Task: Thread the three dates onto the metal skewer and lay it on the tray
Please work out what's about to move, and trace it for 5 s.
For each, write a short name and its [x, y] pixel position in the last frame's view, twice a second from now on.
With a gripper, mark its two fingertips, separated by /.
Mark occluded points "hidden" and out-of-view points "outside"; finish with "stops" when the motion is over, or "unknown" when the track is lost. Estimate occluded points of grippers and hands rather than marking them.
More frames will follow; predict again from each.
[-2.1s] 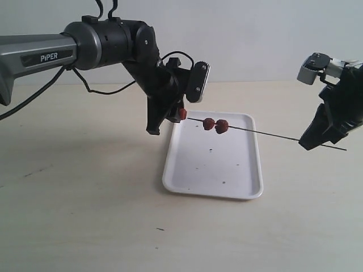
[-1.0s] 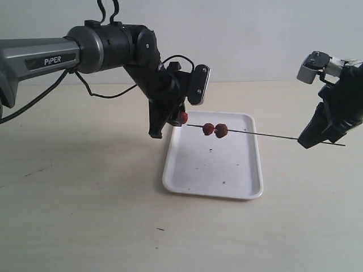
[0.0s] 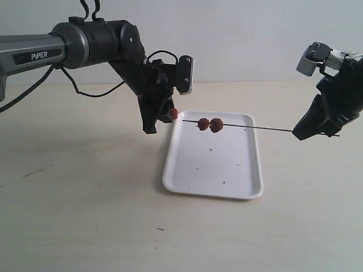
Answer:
red date: [172, 114] [176, 118] [179, 130] [184, 143] [185, 140] [185, 139] [185, 139] [183, 139] [183, 139] [184, 134] [187, 127]
red date: [204, 124] [199, 122] [197, 129] [202, 141] [202, 139] [201, 139] [199, 139] [196, 140] [195, 139] [194, 134] [195, 127]
red date: [216, 125] [212, 122] [210, 128] [214, 138] [213, 137] [212, 136] [210, 136] [208, 138] [206, 137] [204, 132] [203, 126]
thin metal skewer: [261, 128] [256, 125] [254, 125] [256, 128] [255, 124] [254, 123] [253, 125] [251, 129] [250, 128] [248, 123] [248, 119]
robot's left gripper: [172, 108]/[170, 122] [175, 112]/[173, 126] [178, 112]/[177, 126] [175, 112]/[173, 126] [168, 127]/[167, 140] [181, 131]/[179, 145] [185, 133]/[183, 147] [186, 135]/[184, 149] [186, 137]/[185, 145] [186, 133]/[185, 141] [193, 126]/[192, 134]
robot's right gripper: [295, 137]/[295, 137] [290, 133]/[291, 133] [285, 128]/[285, 127] [283, 124]/[283, 123] [281, 122]/[281, 121] [279, 120]/[280, 120] [278, 119]/[279, 119] [276, 129]/[276, 129] [275, 129]/[275, 129] [271, 124]/[271, 124] [269, 121]/[270, 120]

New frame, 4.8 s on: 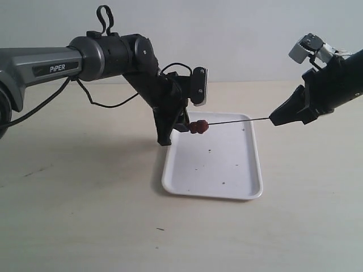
red date: [185, 127] [189, 127] [196, 127] [212, 121] [230, 115] [217, 121] [203, 129] [203, 137] [204, 143] stops
red date: [194, 128] [198, 127] [205, 125] [220, 117] [237, 111] [223, 119] [209, 129] [209, 140] [209, 147] [210, 150] [210, 151]
red date: [202, 126] [206, 125] [212, 123] [227, 114] [242, 109] [227, 117] [214, 130] [213, 141] [214, 151] [214, 156] [215, 157]
thin metal skewer: [248, 120] [248, 117] [250, 113] [257, 101] [267, 93] [249, 107] [237, 130] [236, 152] [236, 170] [236, 179] [236, 182]
robot's left gripper: [188, 124]/[188, 131] [194, 124]/[193, 132] [197, 119]/[195, 138] [193, 112]/[193, 132] [183, 130]/[184, 138] [173, 128]/[173, 128] [170, 128]/[170, 129] [172, 127]/[172, 127] [183, 117]/[183, 117] [184, 99]/[185, 99] [165, 80]/[166, 80]
robot's right gripper: [270, 123]/[271, 122] [268, 117]/[268, 117] [268, 112]/[268, 112] [276, 95]/[276, 95] [287, 85]/[287, 84] [262, 94]/[263, 93] [247, 137]/[247, 136] [266, 163]/[267, 163] [248, 194]/[250, 193] [236, 187]/[260, 179] [286, 107]/[287, 107]

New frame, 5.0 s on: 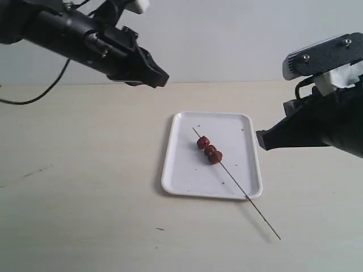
robot's left gripper: [165, 80]/[166, 80] outside outside outside outside stops
robot's right gripper: [286, 107]/[287, 107] [354, 96]/[355, 96] outside outside outside outside outside outside outside outside outside

